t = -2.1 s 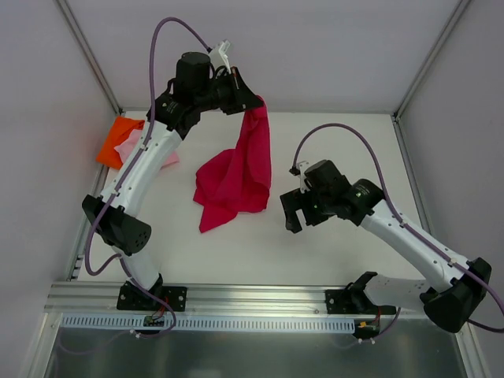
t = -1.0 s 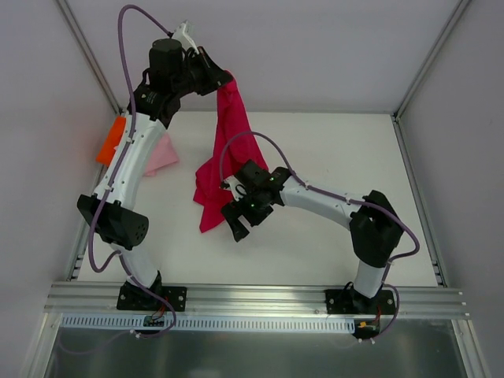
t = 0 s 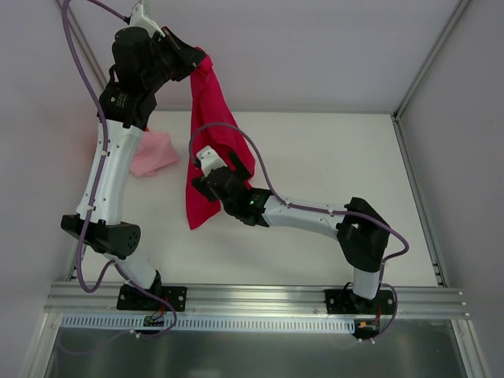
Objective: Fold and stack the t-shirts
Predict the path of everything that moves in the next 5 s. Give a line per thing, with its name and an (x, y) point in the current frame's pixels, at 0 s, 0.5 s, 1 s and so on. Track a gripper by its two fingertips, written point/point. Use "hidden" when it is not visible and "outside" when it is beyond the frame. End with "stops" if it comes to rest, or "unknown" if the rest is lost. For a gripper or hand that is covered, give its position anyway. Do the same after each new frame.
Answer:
crimson t-shirt: (216, 148) (216, 148) (214, 149) (214, 150) (215, 150) (217, 151) (219, 152) (220, 152) (221, 151) (222, 146) (243, 152)
robot's left gripper: (202, 53)/(203, 52) (201, 53)/(202, 52) (203, 55)/(204, 55) (206, 56)/(207, 55) (212, 60)/(213, 60) (216, 62)/(216, 62) (222, 64)/(222, 64) (229, 66)/(230, 66) (228, 65)/(229, 65) (215, 67)/(215, 66) (176, 72)/(177, 72)
robot's right gripper: (211, 181)/(234, 164) (203, 193)/(226, 176) (187, 224)/(207, 208) (186, 225)/(203, 206) (177, 215)/(194, 194) (171, 225)/(188, 205) (173, 229)/(189, 209) (172, 226)/(188, 207) (186, 209)/(187, 208) (237, 178)/(238, 178) (319, 151)/(319, 151)

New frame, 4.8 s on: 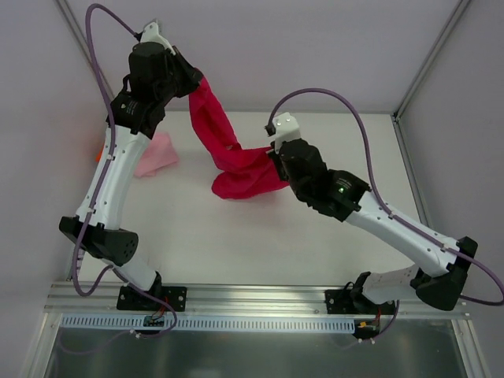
crimson t-shirt: (235, 154) (252, 151) (254, 142) (257, 138) (263, 139) (270, 142) (274, 166) (264, 179) (252, 184) (253, 172) (256, 132)
robot's left gripper: (200, 73)/(201, 73) (154, 76)/(154, 75) (152, 81)/(153, 81) (157, 60)/(158, 60) (155, 44)/(156, 44) (133, 38)/(134, 38) (127, 51)/(128, 51) (149, 69)/(150, 69) (170, 96)/(171, 96) (203, 66)/(204, 66) (218, 50)/(219, 50)
robot's right gripper: (281, 153)/(282, 153) (359, 145)/(359, 144) (395, 107)/(395, 107) (403, 96)/(403, 96) (430, 97)/(430, 97) (463, 94)/(463, 94) (491, 122)/(492, 122) (432, 135)/(432, 135) (395, 145)/(396, 145) (348, 119)/(348, 119) (342, 78)/(342, 78)

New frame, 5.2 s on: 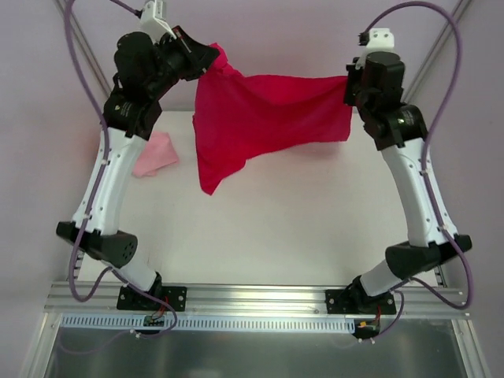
crimson t-shirt: (257, 115) (260, 154) (263, 194) (269, 216) (265, 212) (260, 218) (260, 214) (263, 204) (268, 197) (272, 192) (272, 188)
robot's left gripper: (217, 50)/(217, 50) (172, 90)/(173, 90) (153, 120)/(153, 121) (204, 114)/(204, 114) (215, 118)/(216, 119) (223, 148)/(224, 148) (219, 142)/(220, 142) (233, 127)/(233, 126) (235, 109)/(236, 109) (219, 108)/(219, 108) (209, 109)/(209, 109)
robot's right gripper: (354, 83)/(354, 83) (425, 110)/(425, 110) (438, 149)/(439, 149) (411, 153)/(412, 153) (365, 161)/(366, 161) (350, 170)/(350, 170) (340, 151)/(340, 151) (342, 126)/(342, 126) (362, 124)/(363, 124) stops

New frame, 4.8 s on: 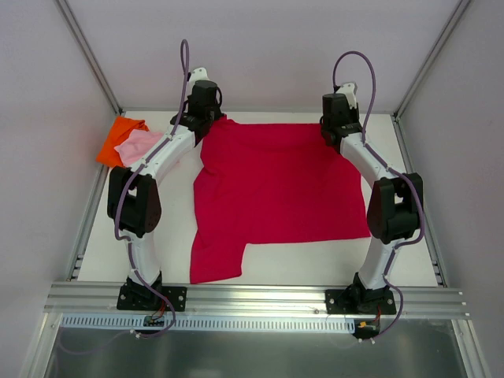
crimson t-shirt: (272, 191) (270, 184) (269, 179) (269, 184) (271, 195) (270, 203) (268, 206) (271, 204) (267, 207) stops
robot's left gripper: (212, 109)/(213, 109) (208, 107)/(208, 106) (207, 88)/(207, 88) (207, 95)/(208, 95) (227, 131)/(228, 130) (211, 162)/(212, 162) (207, 172)/(207, 172) (206, 170)/(207, 170) (205, 173)/(206, 173) (206, 187)/(207, 187) (208, 193)/(209, 192)
robot's right gripper: (360, 127)/(361, 127) (361, 127)/(361, 127) (368, 127)/(368, 127) (359, 135)/(359, 135) (354, 127)/(355, 127) (346, 161)/(346, 161) (362, 163)/(363, 163) (347, 125)/(347, 125) (344, 154)/(344, 154) (353, 153)/(354, 153) (340, 163)/(358, 161)

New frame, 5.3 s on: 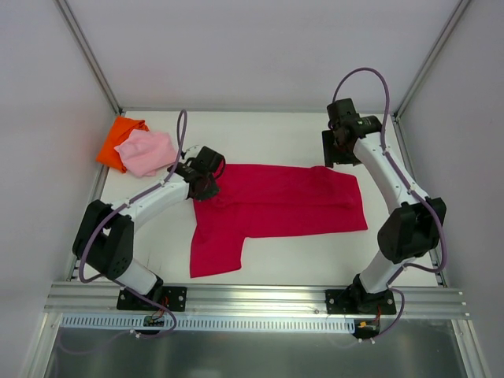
robot's left gripper: (210, 195)/(211, 194) (206, 190)/(222, 183) (209, 171)/(226, 163) (208, 171)/(222, 165) (212, 158)/(226, 153) (217, 160)/(217, 160) (203, 163)/(203, 162) (185, 163)/(185, 163) (165, 179)/(178, 169) (183, 185)/(191, 179) (212, 217)/(218, 215)
robot's right gripper: (334, 166)/(353, 164) (329, 177)/(348, 176) (332, 180)/(351, 178) (337, 181)/(357, 179) (336, 191)/(356, 188) (343, 190)/(364, 187) (346, 195)/(367, 192) (345, 203)/(366, 199) (341, 203)/(361, 200) (332, 207)/(352, 203) (315, 207)/(334, 201)

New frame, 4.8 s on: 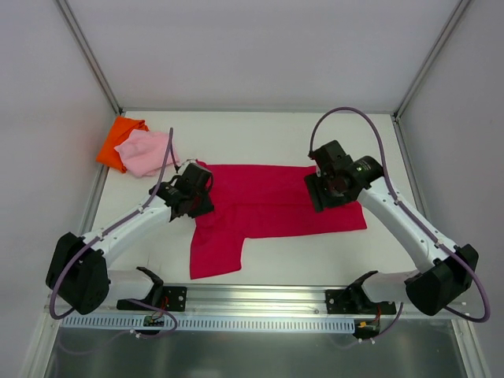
robot's left gripper: (205, 210)/(210, 208) (211, 220)/(218, 219) (206, 216)/(215, 215) (207, 221)/(208, 221) (206, 195)/(206, 195) (192, 169)/(193, 169) (192, 170)/(192, 170) (190, 171)/(190, 170) (188, 170)/(189, 170) (185, 169)/(186, 169) (184, 168)/(185, 168)
robot's right gripper: (318, 209)/(337, 203) (317, 207)/(335, 200) (319, 205)/(337, 199) (321, 201)/(341, 194) (323, 217)/(344, 210) (323, 208)/(346, 203) (327, 205)/(348, 206) (343, 196)/(364, 202) (345, 195)/(364, 201) (340, 201)/(357, 208) (347, 204)/(350, 205)

